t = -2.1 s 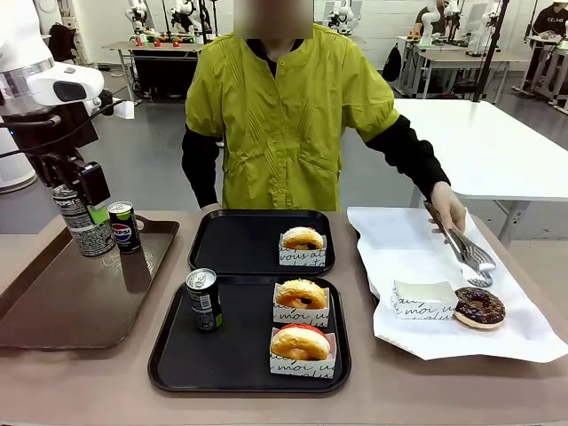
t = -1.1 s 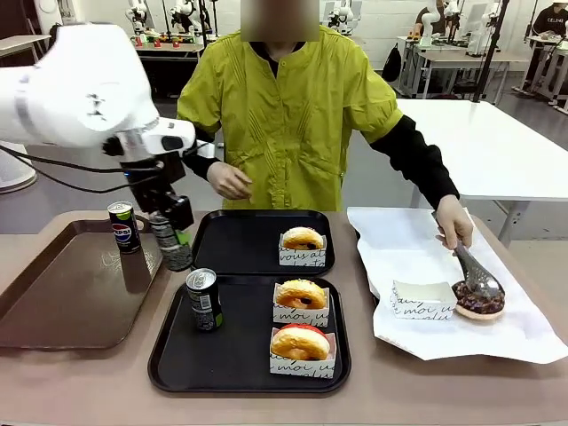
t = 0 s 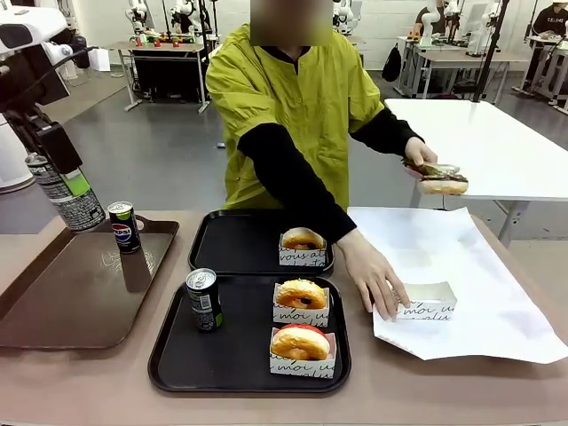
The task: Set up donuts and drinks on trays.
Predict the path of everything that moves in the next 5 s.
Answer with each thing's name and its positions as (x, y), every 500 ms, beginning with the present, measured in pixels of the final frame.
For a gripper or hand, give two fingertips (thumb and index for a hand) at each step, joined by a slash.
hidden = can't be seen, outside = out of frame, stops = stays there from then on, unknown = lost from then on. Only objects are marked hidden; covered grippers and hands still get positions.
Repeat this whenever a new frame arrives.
black Pepsi can: (65, 193) (69, 195) (69, 195) (69, 195) (74, 194) (98, 189) (128, 183) (105, 183) (47, 189) (18, 192) (106, 189)
chocolate sprinkle donut: (443, 183) (417, 168) (317, 130) (250, 139) (243, 155) (245, 162) (256, 177) (272, 192) (289, 208) (304, 221) (304, 221)
white paper box with lettering: (424, 301) (397, 232) (250, 193) (243, 178) (245, 172) (249, 173) (260, 187) (274, 202) (291, 215) (304, 226) (304, 226)
metal tongs: (430, 170) (413, 162) (335, 138) (289, 145) (287, 151) (300, 151) (346, 156) (360, 158) (354, 157) (347, 155) (336, 148)
hand on the left: (399, 290)/(409, 305) (369, 222)/(378, 238) (235, 176)/(233, 190) (228, 161)/(228, 178) (226, 156)/(228, 169) (230, 158)/(233, 170) (241, 173)/(246, 185) (233, 181)/(236, 192) (213, 185)/(212, 193) (196, 187)/(192, 193) outside
hand on the right: (419, 165)/(433, 168) (402, 160)/(419, 162) (347, 141)/(343, 154) (301, 148)/(296, 157) (297, 146)/(290, 156) (306, 147)/(303, 159) (333, 157)/(347, 166) (341, 161)/(361, 169) (336, 161)/(355, 169) (329, 160)/(347, 168) (318, 156)/(335, 160)
robot's left gripper: (81, 193)/(67, 182) (86, 197)/(72, 185) (86, 197)/(72, 185) (86, 197)/(72, 185) (86, 197)/(72, 185) (123, 189)/(107, 179) (161, 184)/(143, 175) (116, 184)/(101, 175) outside (1, 190)/outside (140, 192)/(127, 178)

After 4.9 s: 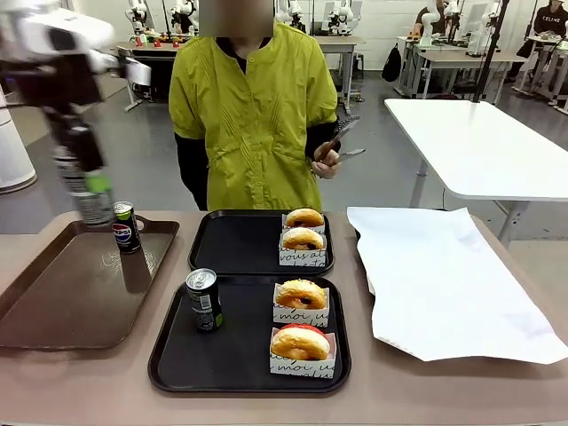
black Pepsi can: (84, 186) (191, 198) (199, 204) (208, 210) (218, 216) (232, 222) (238, 225) stops
metal tongs: (335, 148) (336, 147) (343, 149) (350, 151) stops
hand on the right: (319, 156)/(335, 161) (318, 154)/(335, 160) (324, 156)/(341, 162) (331, 159)/(347, 165) stops
robot's left gripper: (106, 191)/(94, 177) (206, 203)/(190, 190) (221, 205)/(203, 194) (219, 207)/(202, 196) (232, 219)/(212, 214) (246, 224)/(227, 220) (254, 222)/(224, 216) (258, 209)/(225, 202) (252, 209)/(214, 203) stops

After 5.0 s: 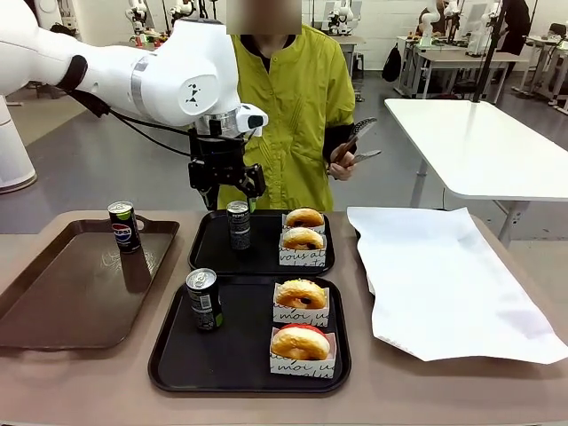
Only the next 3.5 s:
robot's left gripper: (250, 210)/(213, 205) (184, 159)/(144, 167) (96, 176)/(51, 185) (85, 183)/(40, 192) (82, 165)/(44, 187) outside outside outside

